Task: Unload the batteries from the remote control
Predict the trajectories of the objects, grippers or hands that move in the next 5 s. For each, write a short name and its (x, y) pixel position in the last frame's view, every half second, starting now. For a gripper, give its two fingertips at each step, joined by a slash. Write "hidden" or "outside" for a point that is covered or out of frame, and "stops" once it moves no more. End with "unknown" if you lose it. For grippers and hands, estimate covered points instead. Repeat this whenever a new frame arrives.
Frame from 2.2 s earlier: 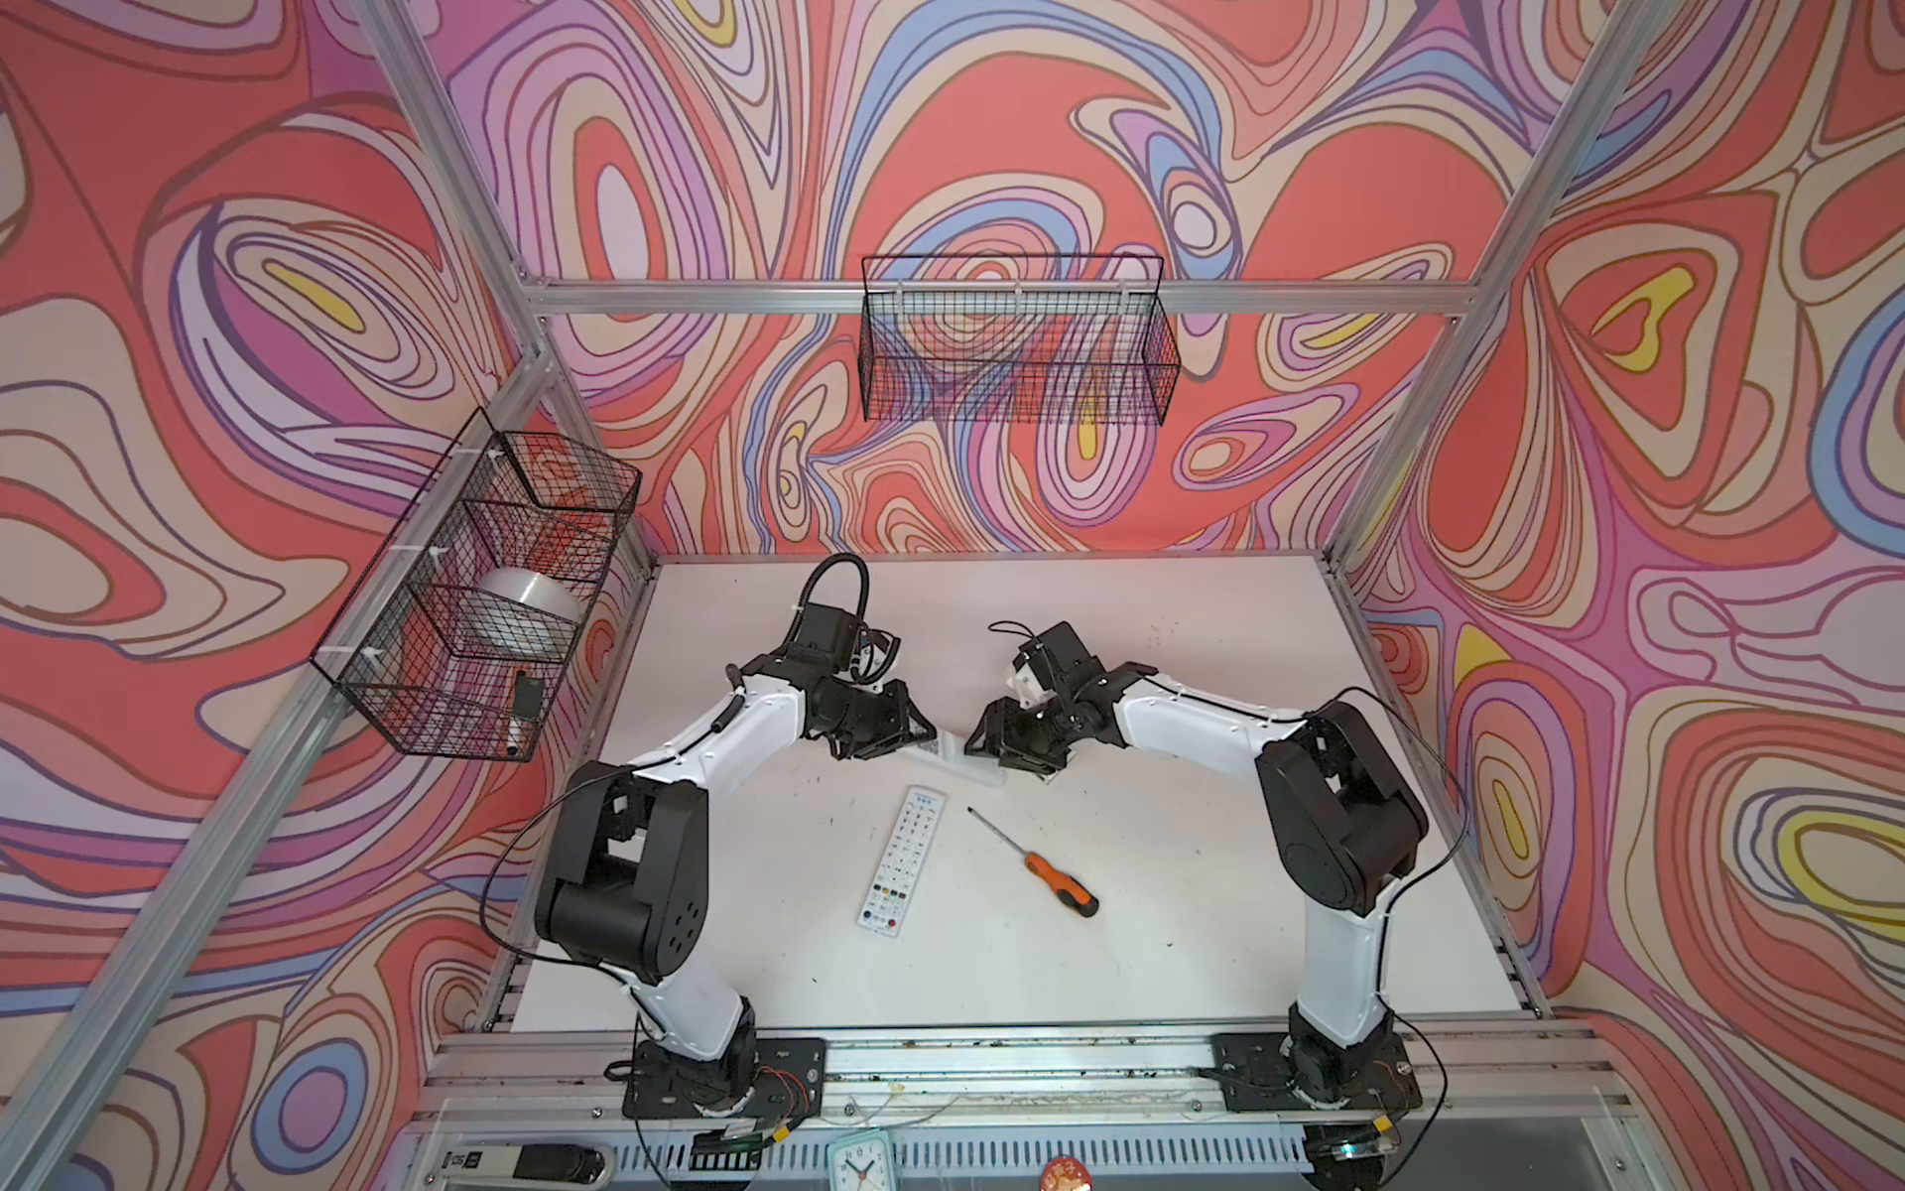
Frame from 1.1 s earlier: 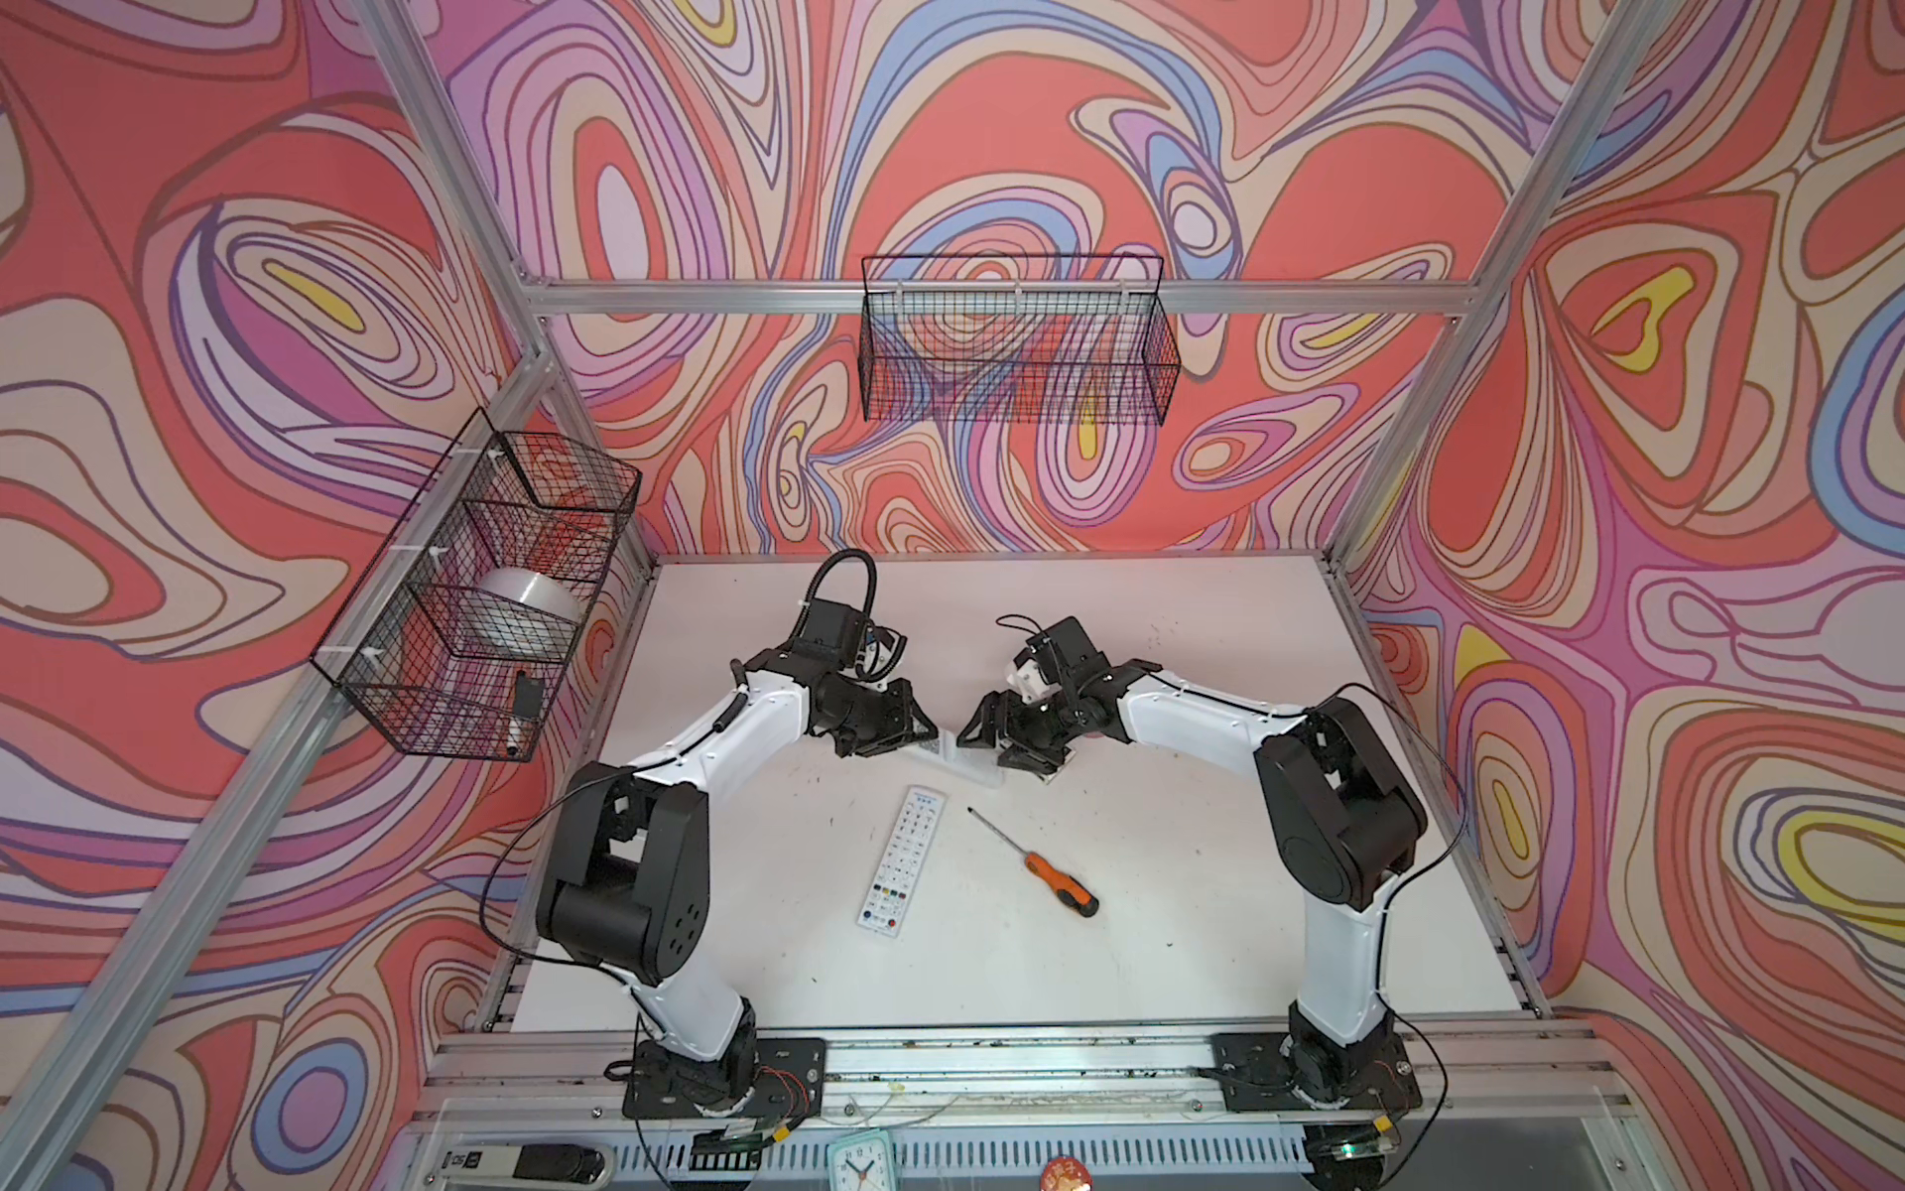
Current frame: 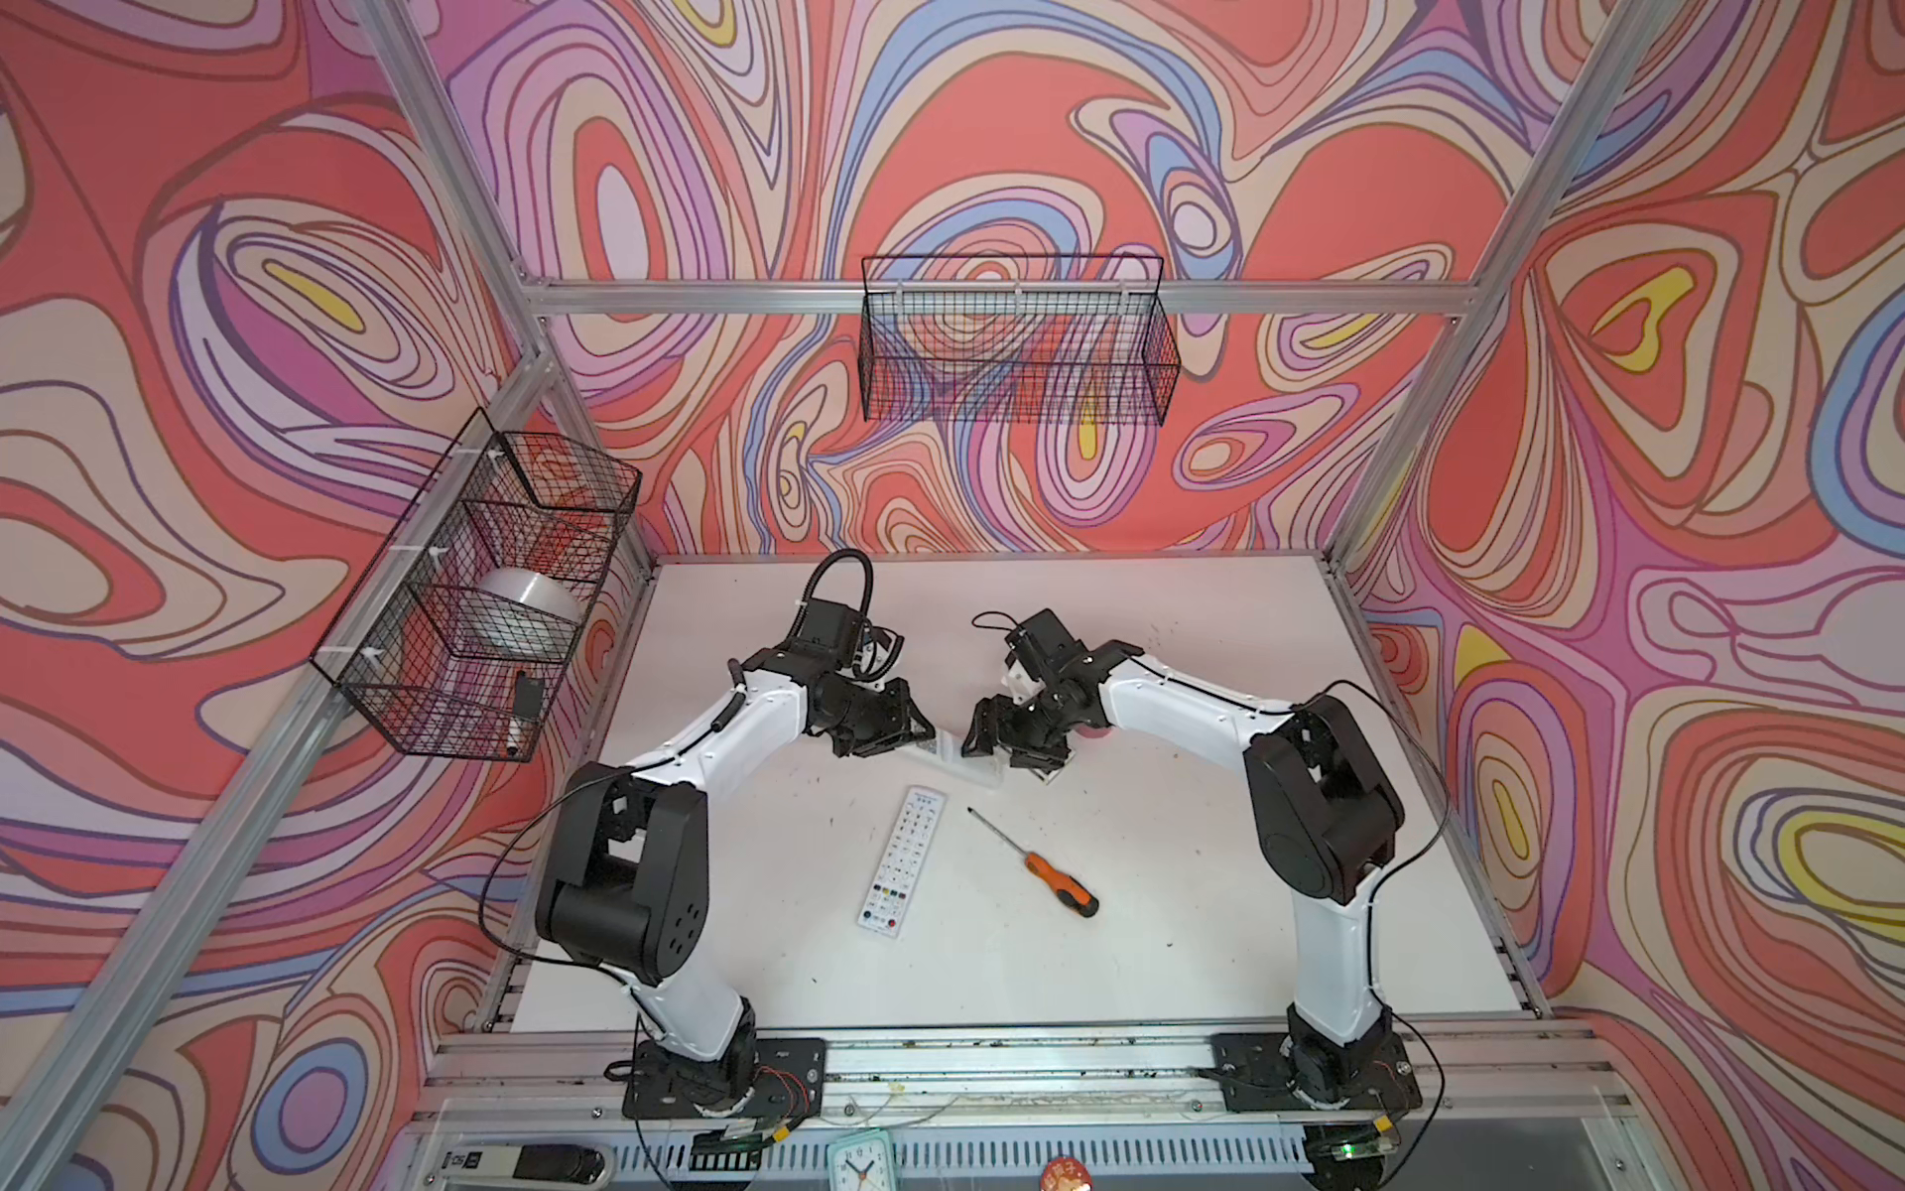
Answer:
orange-handled screwdriver: (1036, 863) (1036, 863) (1036, 863) (1036, 863) (1036, 863) (1036, 863) (1036, 863) (986, 791) (944, 736) (939, 723) (950, 678)
robot's left gripper: (921, 739)/(931, 735) (905, 732)/(916, 729) (902, 730)/(912, 726) (886, 738)/(898, 730) (849, 770)/(894, 744) (832, 758)/(884, 727) (838, 769)/(886, 736) (867, 725)/(903, 686) (914, 675)/(927, 637) (929, 638)/(929, 636) (904, 615)/(904, 613)
robot's right gripper: (965, 753)/(1011, 764) (1031, 758)/(1090, 760) (986, 741)/(1039, 759) (982, 721)/(1032, 739) (1013, 807)/(1069, 803) (1032, 896)/(1081, 875) (1064, 919)/(1082, 910) (1005, 857)/(1023, 851) (949, 801)/(961, 802) (941, 790)/(952, 793) (966, 698)/(1007, 720)

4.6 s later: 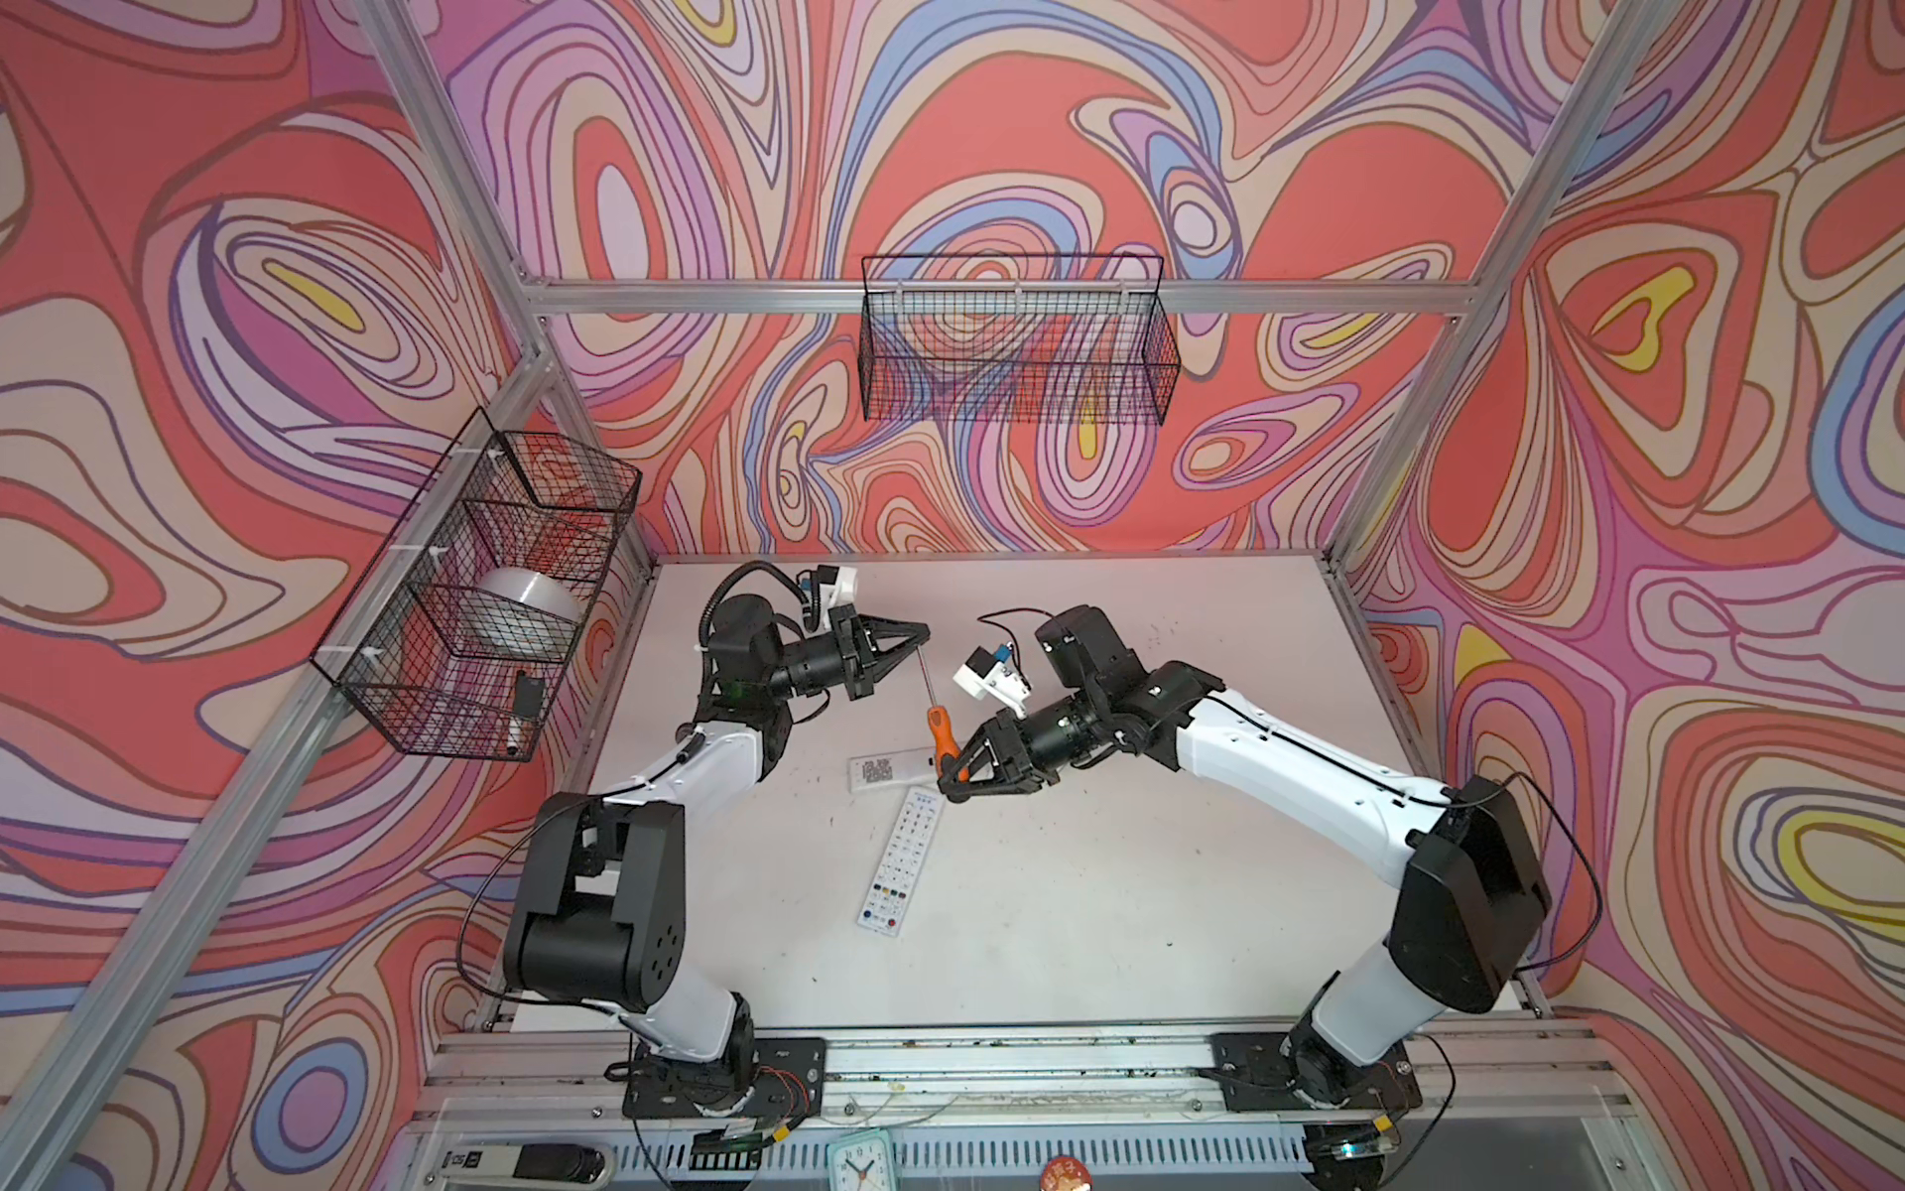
orange-handled screwdriver: (938, 721) (952, 667) (944, 664) (940, 662) (936, 660) (934, 657) (932, 654) (963, 656) (1021, 674) (1038, 695) (1038, 707)
robot's left gripper: (928, 635)/(928, 633) (897, 609)/(897, 607) (874, 619)/(874, 617) (869, 622)/(870, 620) (868, 623)/(868, 621) (863, 622)/(863, 619) (864, 621)/(864, 619) (865, 655)/(864, 635) (859, 674)/(922, 655) (868, 720)/(918, 764) (857, 738)/(894, 789)
robot's right gripper: (943, 787)/(953, 790) (962, 676)/(1001, 701) (948, 645)/(976, 671) (940, 649)/(964, 672) (937, 651)/(959, 673) (933, 656)/(954, 675) (936, 660)/(950, 672) (957, 661)/(967, 669) (1030, 669)/(1044, 673) (1054, 700)/(1066, 694) (1073, 716)/(1076, 698)

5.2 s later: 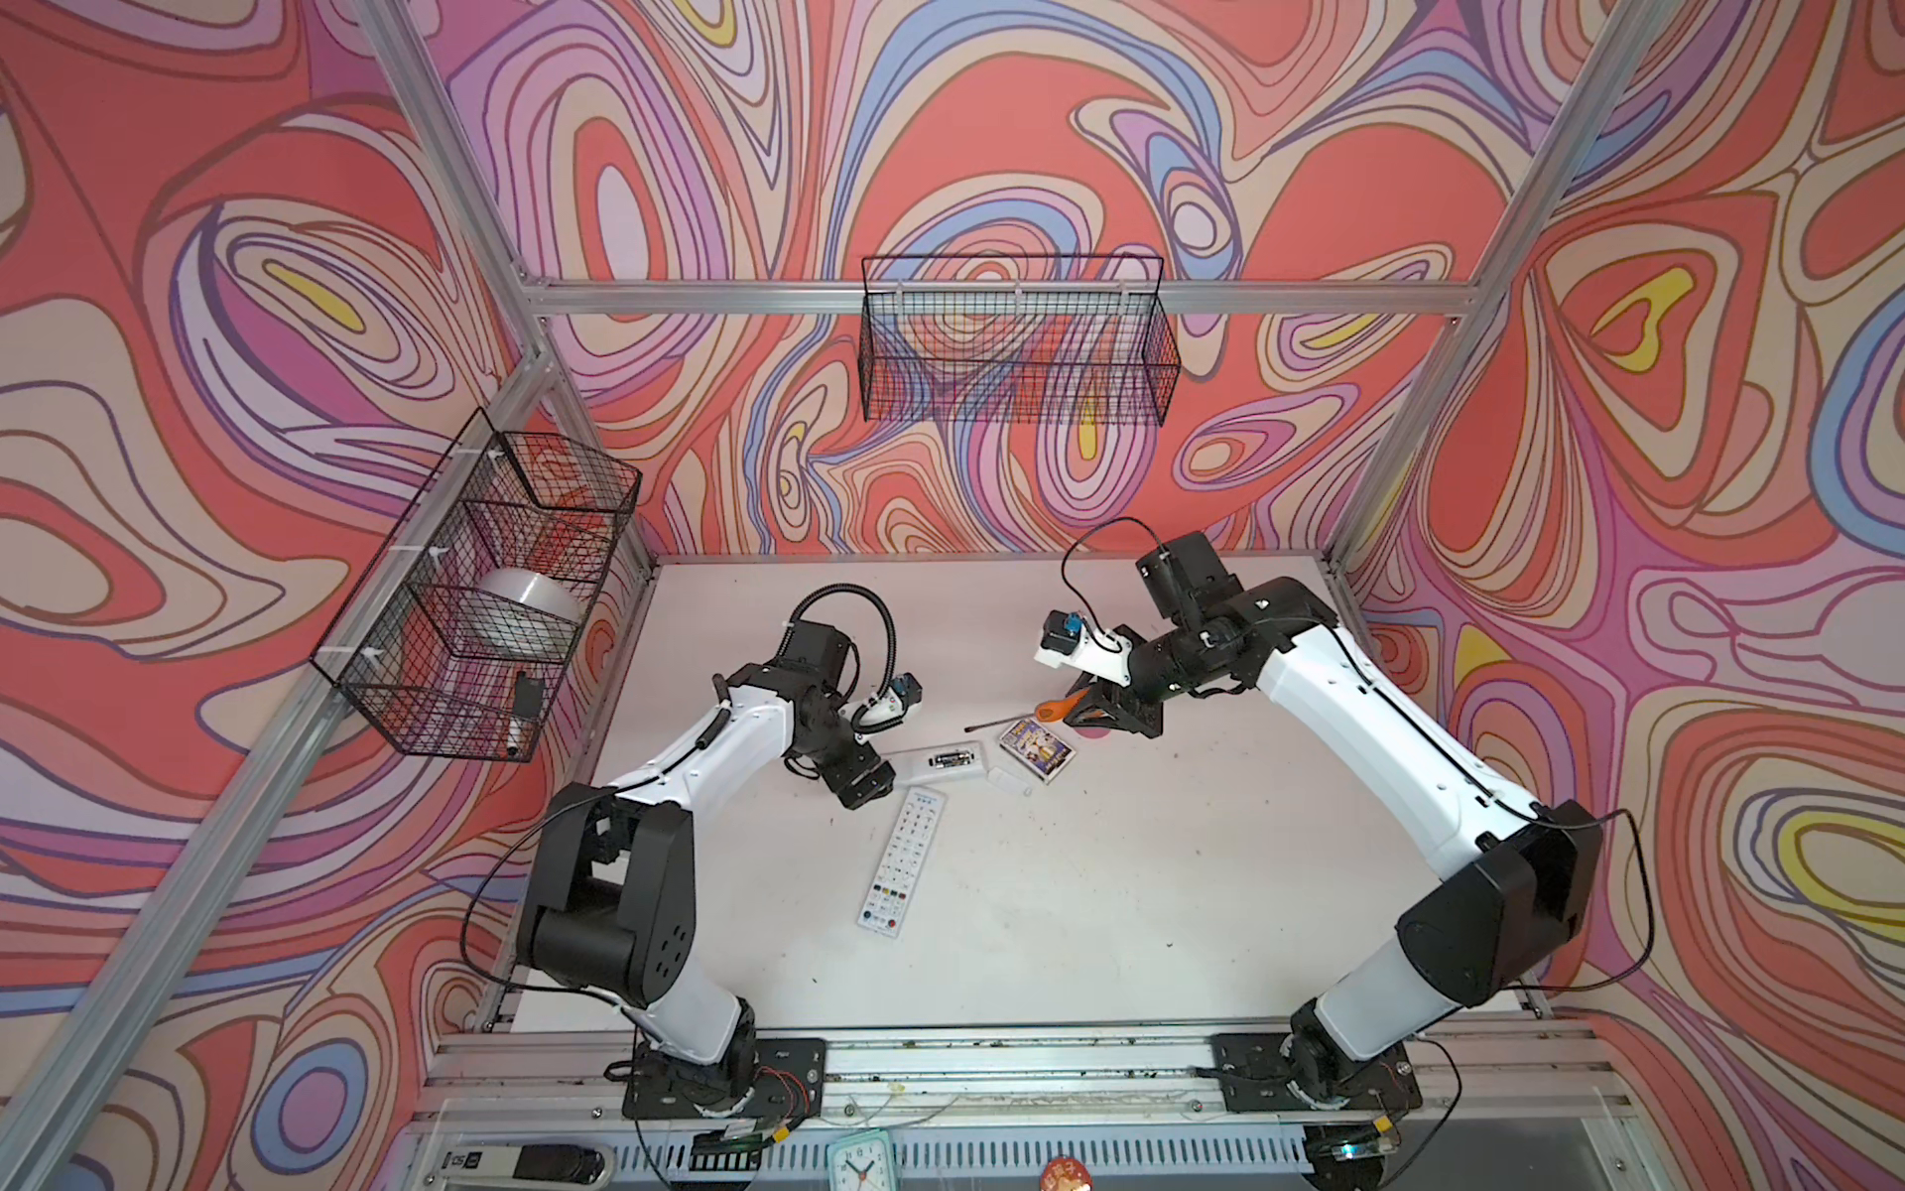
white remote with battery compartment: (917, 765) (917, 765) (918, 764) (922, 760) (933, 749) (944, 738) (983, 780) (1003, 830) (1015, 860) stops
orange-handled screwdriver: (1036, 712) (1026, 717) (1025, 712) (1032, 701) (1056, 678) (1080, 655) (1113, 700) (1134, 786) (1143, 832) (1134, 822) (1130, 824)
small black battery: (949, 756) (949, 756) (949, 755) (951, 751) (961, 737) (971, 724) (1011, 770) (1034, 823) (1048, 855) stops
small black battery: (952, 762) (952, 762) (952, 761) (954, 757) (964, 743) (974, 730) (1013, 776) (1035, 829) (1048, 860) stops
robot's left gripper: (856, 740)/(888, 790) (855, 757)/(878, 803) (876, 761)/(886, 784) (876, 760)/(892, 799) (886, 771)/(893, 791) (882, 739)/(894, 768) (951, 811)/(953, 847) (966, 857)/(969, 892) stops
robot's right gripper: (1068, 721)/(1070, 703) (1060, 724)/(1062, 706) (1059, 720)/(1063, 702) (1059, 717)/(1063, 698) (1063, 722)/(1067, 704) (1090, 684)/(1097, 667) (1165, 734)/(1173, 717) (1170, 826)/(1177, 811) (1165, 837)/(1171, 822) (1153, 828)/(1160, 815) (1150, 830)/(1158, 817)

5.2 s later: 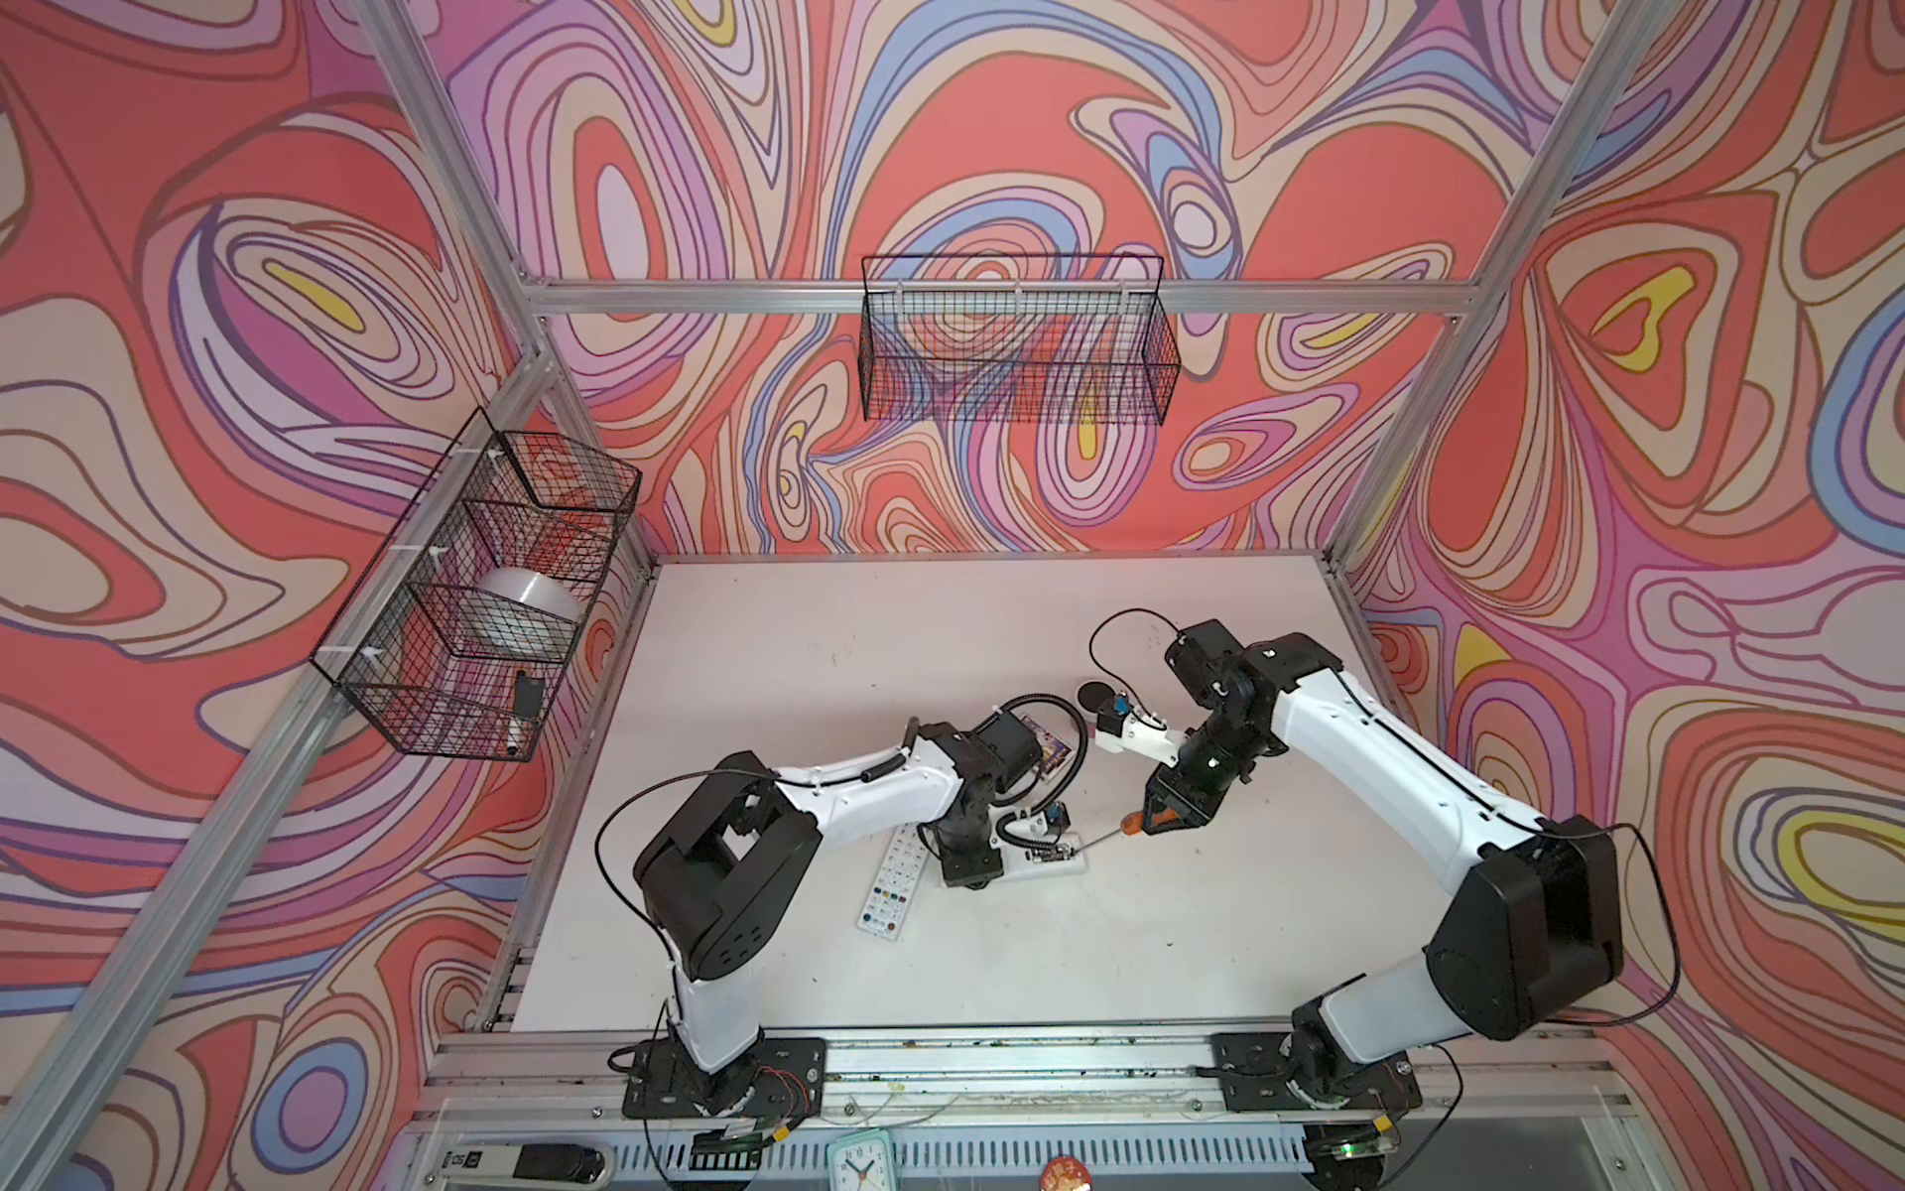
white remote with battery compartment: (1015, 860) (1015, 860) (1015, 860) (1012, 860) (1012, 860) (1031, 850) (1050, 826) (1049, 824) (1017, 825) (1008, 832) (1007, 840)
orange-handled screwdriver: (1128, 825) (1125, 825) (1122, 825) (1122, 819) (1116, 810) (1121, 778) (1118, 765) (1116, 765) (1116, 772) (1114, 780) (1111, 788)
robot's left gripper: (973, 849)/(979, 884) (967, 852)/(974, 886) (966, 853)/(973, 887) (965, 856)/(972, 890) (966, 858)/(973, 892) (987, 860)/(998, 888) (1015, 852)/(1035, 851) (1019, 863)/(1041, 850) (1001, 854)/(1025, 849) (965, 859)/(990, 876) (973, 864)/(998, 883)
robot's right gripper: (1147, 830)/(1155, 818) (1142, 831)/(1150, 819) (1139, 831)/(1149, 821) (1134, 821)/(1142, 811) (1131, 810)/(1140, 800) (1128, 775)/(1138, 765) (1132, 763)/(1143, 755) (1130, 764)/(1141, 756) (1130, 770)/(1142, 763) (1118, 777)/(1130, 772) (1121, 796)/(1134, 793)

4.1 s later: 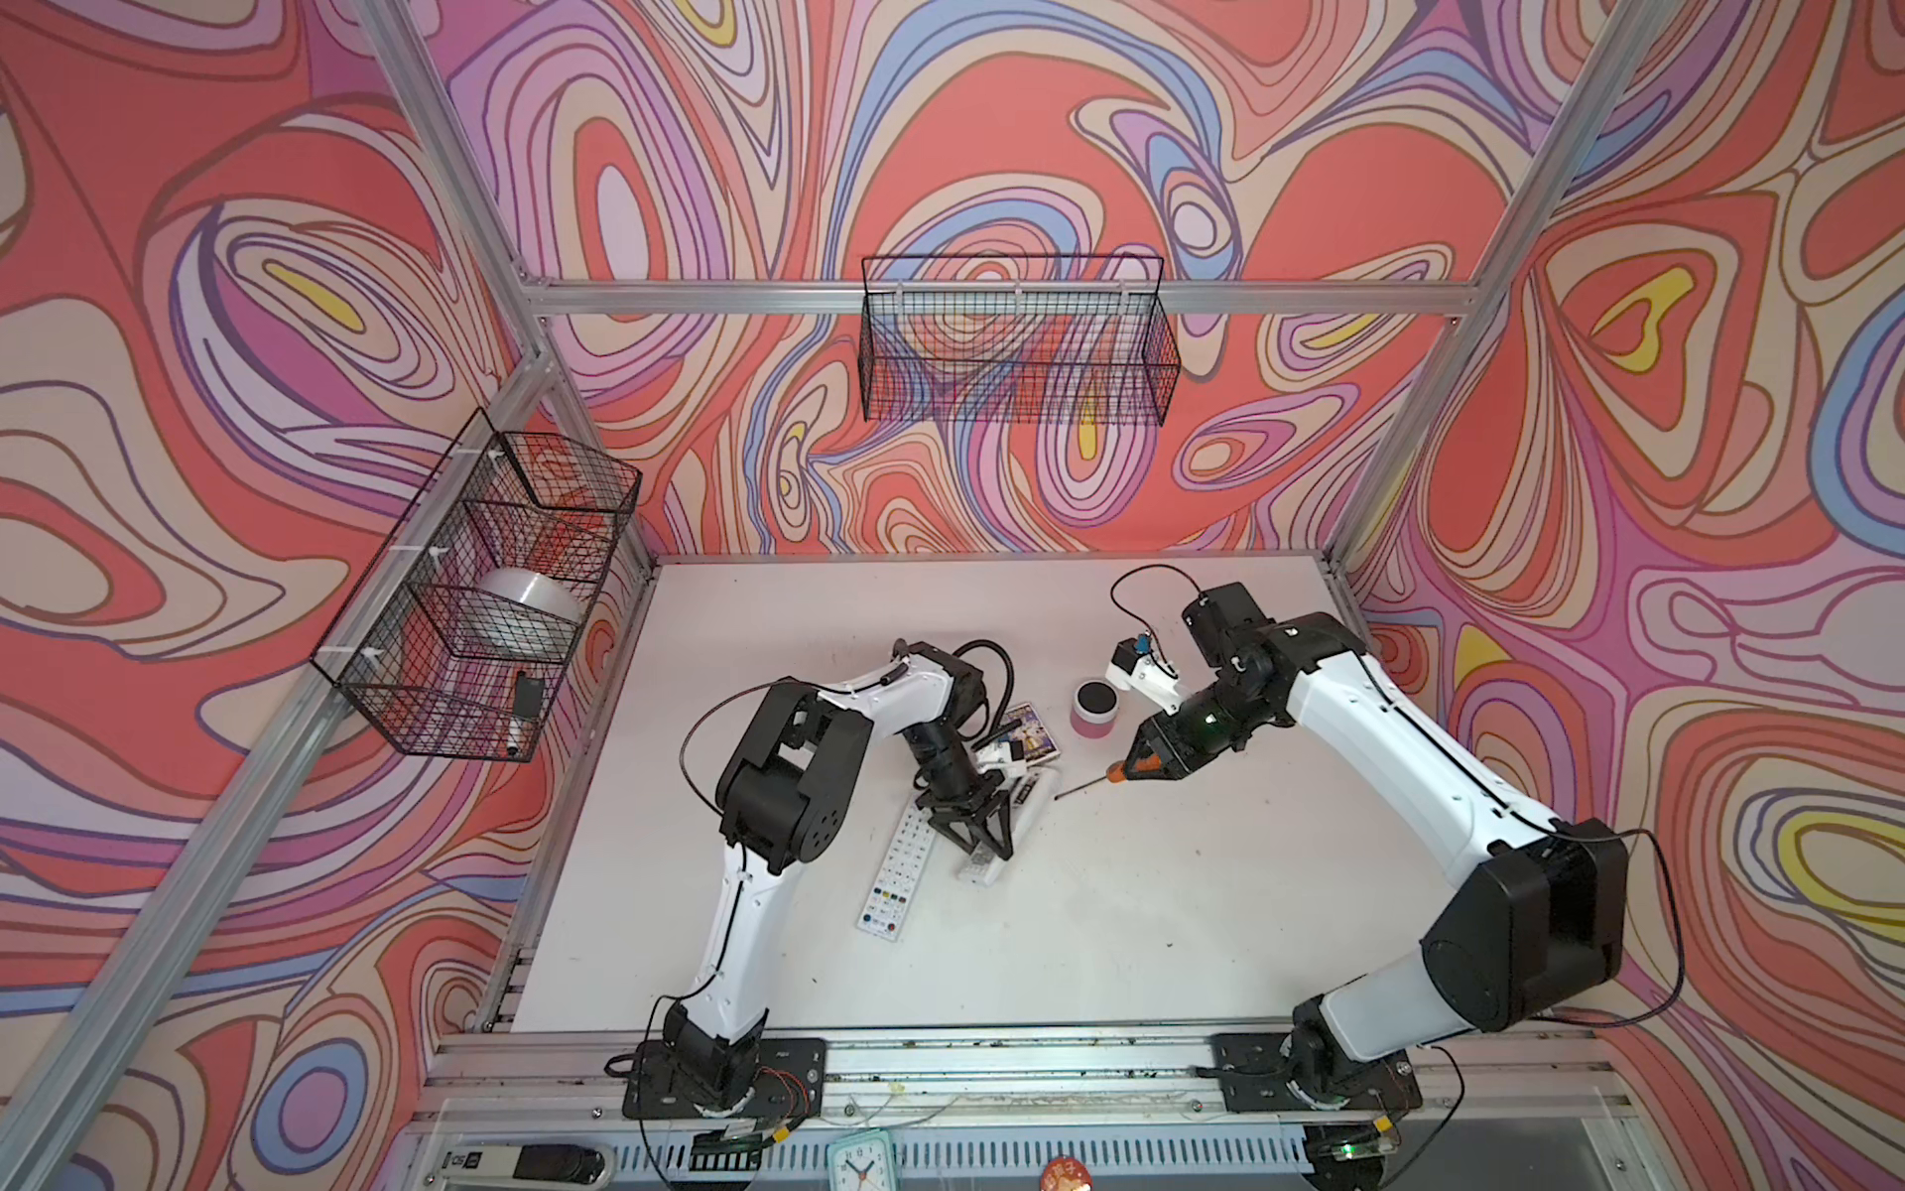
orange-handled screwdriver: (1116, 774) (1113, 782) (1110, 789) (1106, 794) (1098, 789) (1092, 798) (1092, 795) (1090, 780) (1083, 765) (1086, 759) (1086, 735)
robot's left gripper: (980, 855)/(1005, 856) (970, 863)/(994, 881) (973, 864)/(998, 883) (974, 864)/(998, 883) (974, 862)/(999, 882) (978, 861)/(1003, 880) (982, 851)/(1006, 867) (977, 847)/(1003, 865) (978, 848)/(1006, 866) (971, 839)/(1021, 872) (960, 789)/(1017, 809)
robot's right gripper: (1128, 773)/(1139, 767) (1118, 779)/(1130, 775) (1121, 794)/(1133, 791) (1118, 796)/(1130, 792) (1110, 788)/(1122, 785) (1106, 802)/(1118, 799) (1103, 798)/(1115, 795) (1100, 779)/(1113, 777) (1093, 765)/(1106, 764) (1098, 760)/(1111, 758) (1103, 738)/(1115, 736)

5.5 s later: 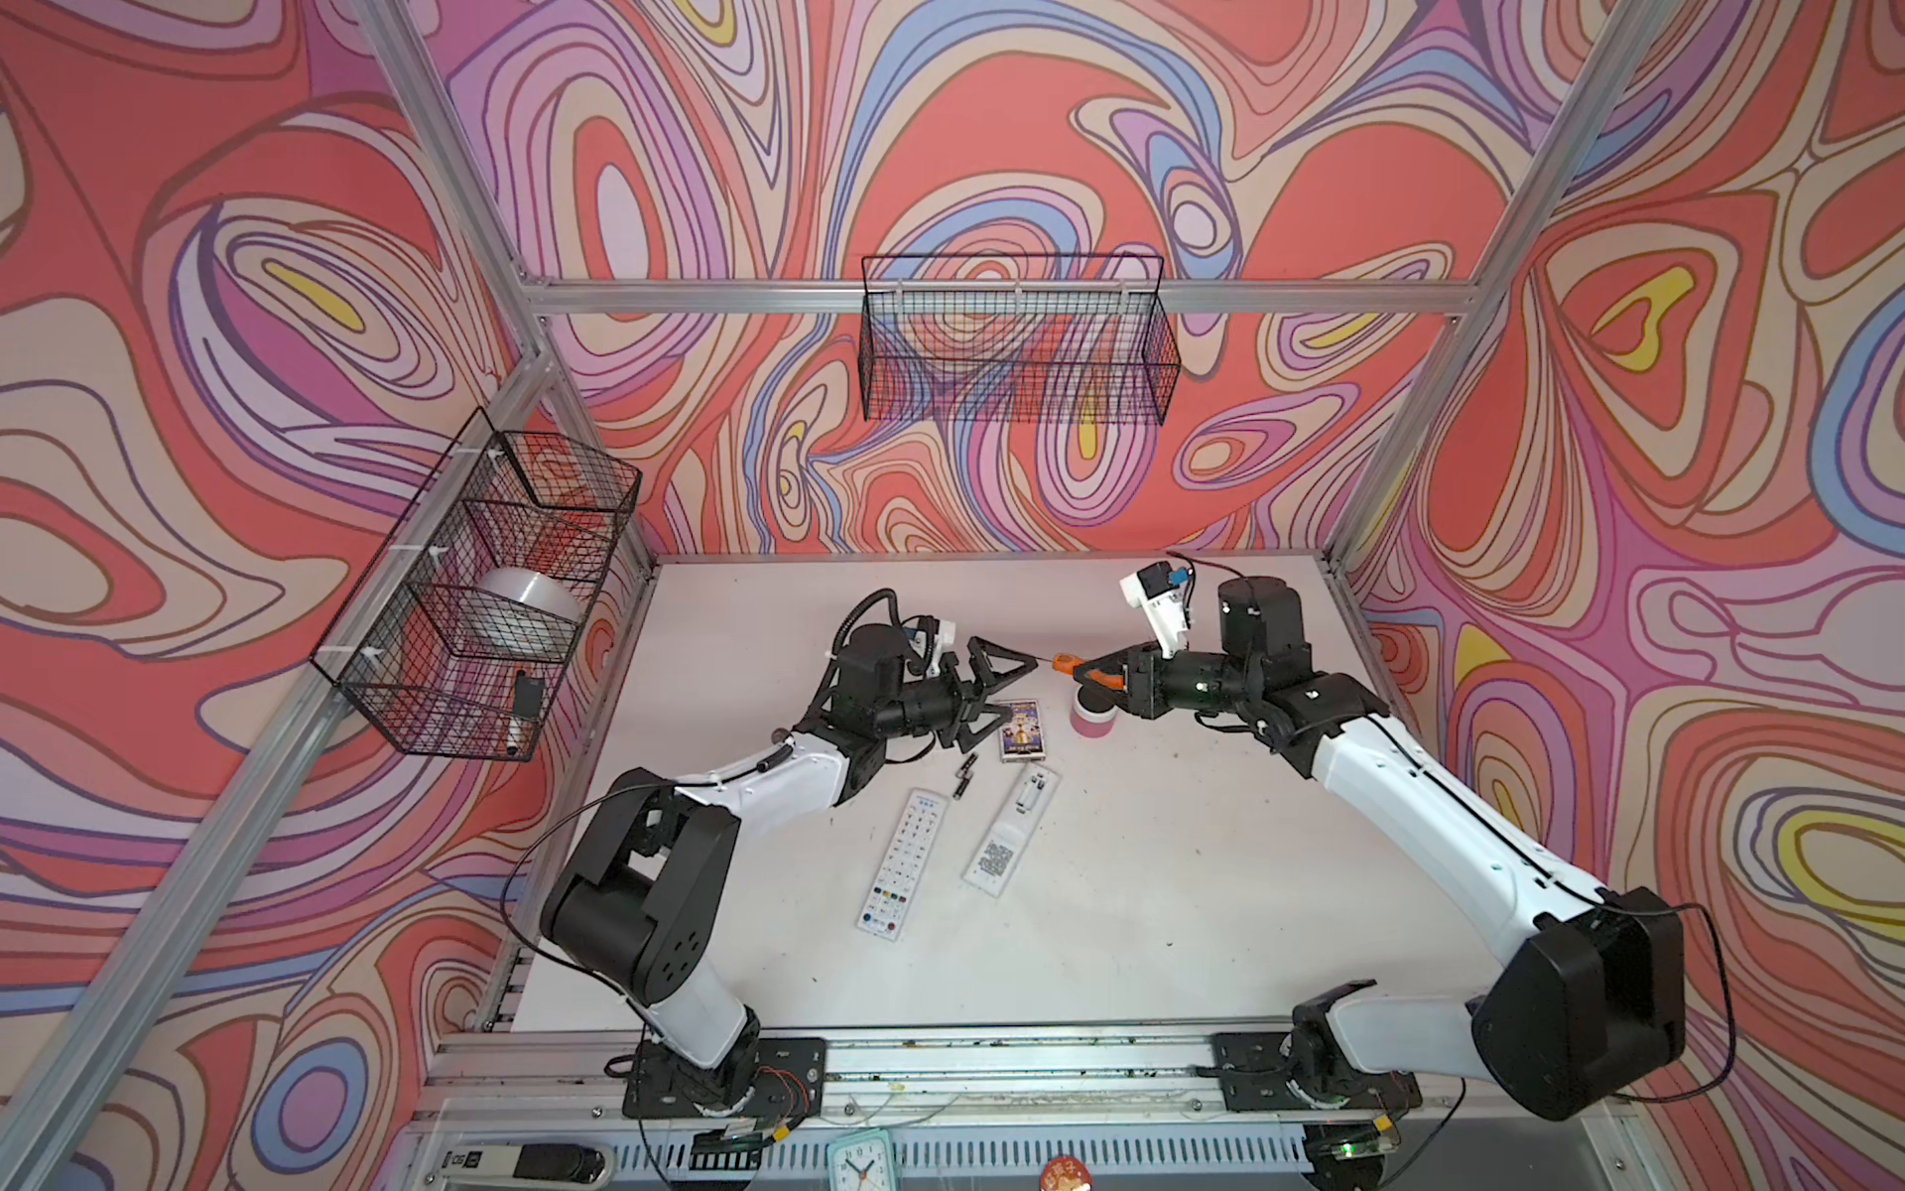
orange-handled screwdriver: (1063, 664) (1039, 667) (1036, 658) (961, 672) (880, 708) (873, 733) (905, 742) (907, 746) hidden hidden (908, 747)
robot's left gripper: (1012, 710)/(1034, 663) (1026, 650)/(1033, 618) (1027, 623)/(1027, 621) (963, 640)/(964, 638) (870, 693)/(872, 693) (902, 687)/(905, 688) (915, 700)/(931, 708) (895, 689)/(963, 704) (864, 849)/(929, 860) (882, 848)/(933, 862) (863, 885)/(913, 897)

